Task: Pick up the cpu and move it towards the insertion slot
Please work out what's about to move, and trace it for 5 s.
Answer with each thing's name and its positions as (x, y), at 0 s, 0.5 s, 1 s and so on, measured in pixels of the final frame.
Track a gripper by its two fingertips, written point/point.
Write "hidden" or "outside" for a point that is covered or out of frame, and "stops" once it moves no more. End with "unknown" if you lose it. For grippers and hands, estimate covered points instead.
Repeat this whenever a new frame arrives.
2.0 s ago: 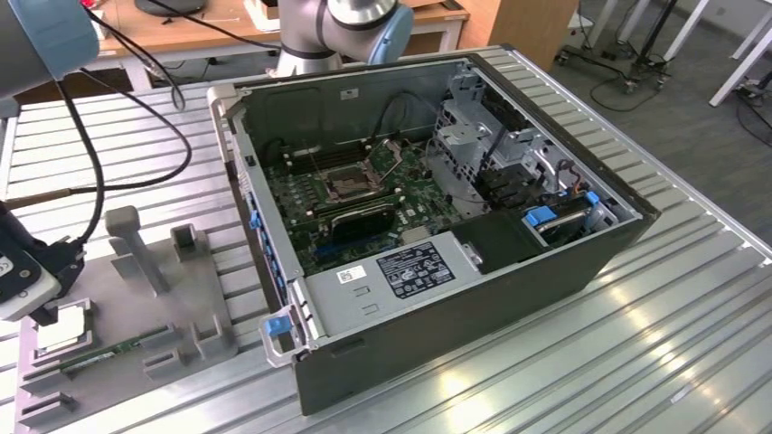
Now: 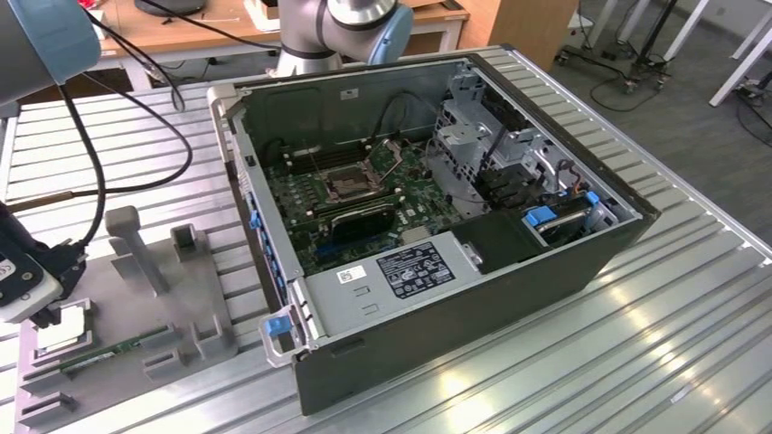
gripper: (118, 367)/(113, 369) (127, 364)/(103, 372) (135, 361)/(94, 375) (140, 358)/(87, 377) (140, 358)/(87, 377) (141, 358)/(87, 377) (141, 359)/(88, 378) stops

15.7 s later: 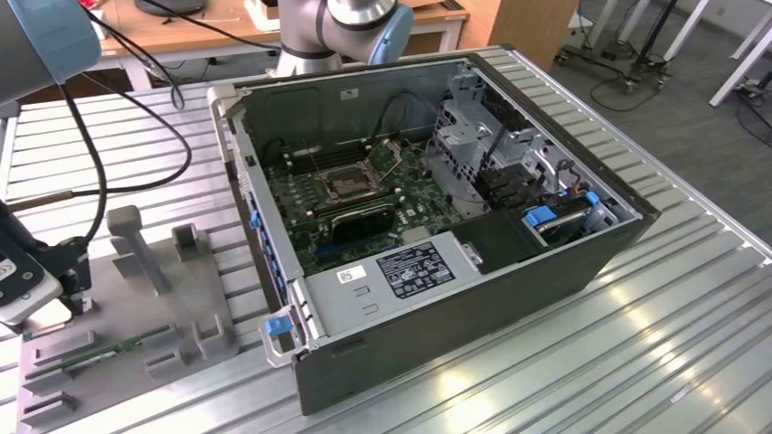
silver square CPU: (47, 313) (46, 312) (45, 311) (44, 310) (42, 308) (39, 306) (36, 303) (32, 300) stops
gripper: (136, 358)/(92, 374) (136, 358)/(92, 374) (135, 357)/(91, 373) (134, 355)/(89, 371) (132, 354)/(88, 369) (131, 352)/(86, 368) (129, 349)/(83, 365) stops

